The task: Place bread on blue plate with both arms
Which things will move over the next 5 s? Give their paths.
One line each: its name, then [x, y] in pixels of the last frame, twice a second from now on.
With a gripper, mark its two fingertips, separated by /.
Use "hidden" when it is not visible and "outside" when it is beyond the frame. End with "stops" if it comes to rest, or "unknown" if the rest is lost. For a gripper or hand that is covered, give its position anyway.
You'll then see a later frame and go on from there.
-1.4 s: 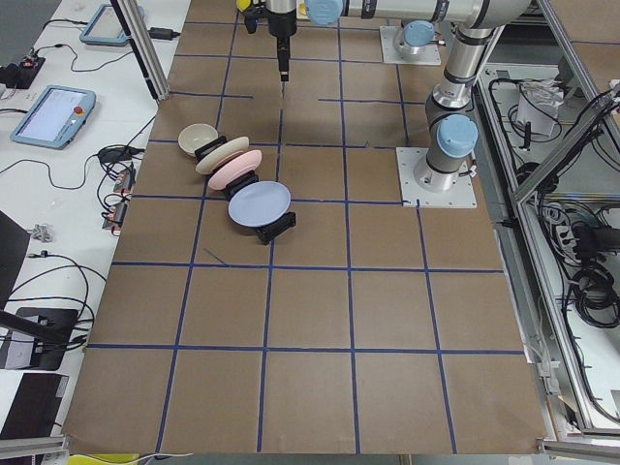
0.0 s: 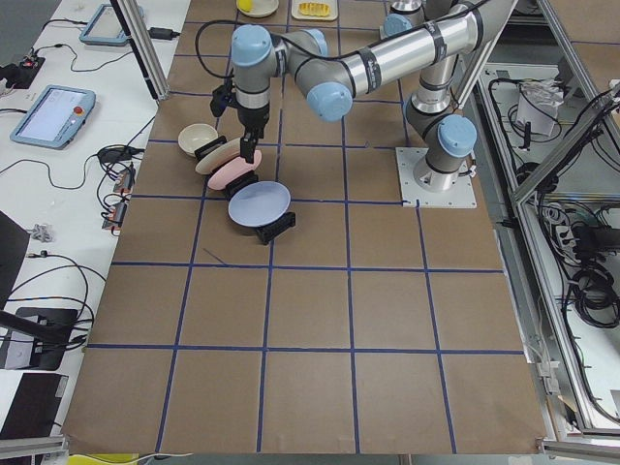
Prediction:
blue plate: [260, 203] [260, 203] [260, 203] [260, 203] [260, 203] [261, 197] [271, 174] [282, 147] [272, 110] [256, 70] [256, 55]
robot's left gripper: [250, 164]/[260, 141] [233, 205]/[242, 179] [222, 222]/[231, 196] [228, 227]/[235, 201] [234, 231]/[240, 208] [237, 220]/[238, 216] [240, 208]/[240, 207] [260, 175]/[260, 174] [269, 137]/[269, 136] [250, 91]/[250, 90] [257, 67]/[256, 66]
robot's right gripper: outside [311, 5]/outside [313, 12]/[312, 2] [314, 13]/[314, 4] [315, 15]/[315, 9] [315, 11]/[315, 10] outside outside outside outside outside

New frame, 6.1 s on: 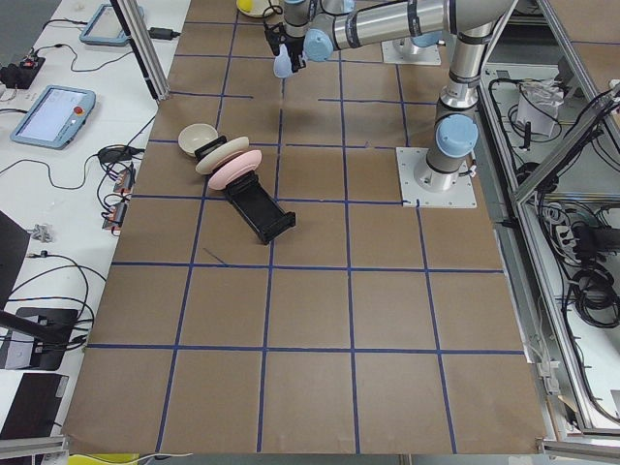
blue plate: [284, 60] [290, 70] [296, 80] [301, 89] stops
robot's left gripper: [294, 72]/[294, 72] [296, 76]/[292, 66] [278, 93]/[274, 73] [254, 127]/[254, 104] [245, 138]/[247, 116] [241, 129]/[245, 107] [243, 130]/[248, 108] stops
robot's right gripper: outside outside [307, 3]/[307, 1] [300, 42]/[300, 40] [296, 75]/[296, 73] [301, 84]/[301, 82] [302, 86]/[301, 84] [303, 90]/[301, 80] [294, 79]/[292, 66] [277, 52]/[276, 40] [281, 20]/[281, 8]

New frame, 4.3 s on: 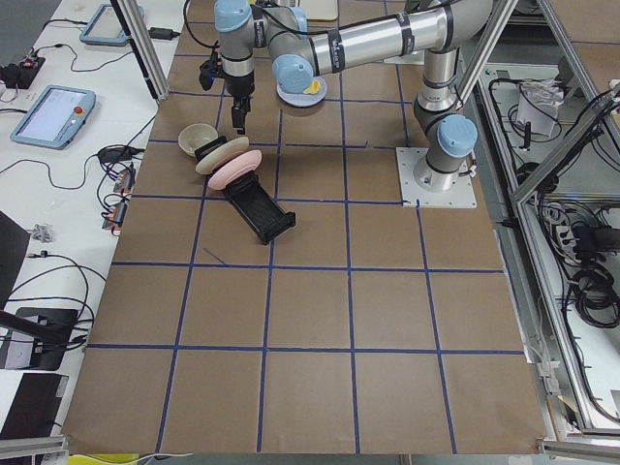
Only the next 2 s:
robot's left gripper: [242, 134]/[247, 113] [243, 133]/[248, 113] [245, 132]/[249, 111] [252, 129]/[256, 108] [255, 122]/[260, 102]
robot's right gripper: [282, 60]/[280, 47] [277, 32]/[276, 20] [293, 1]/outside outside outside

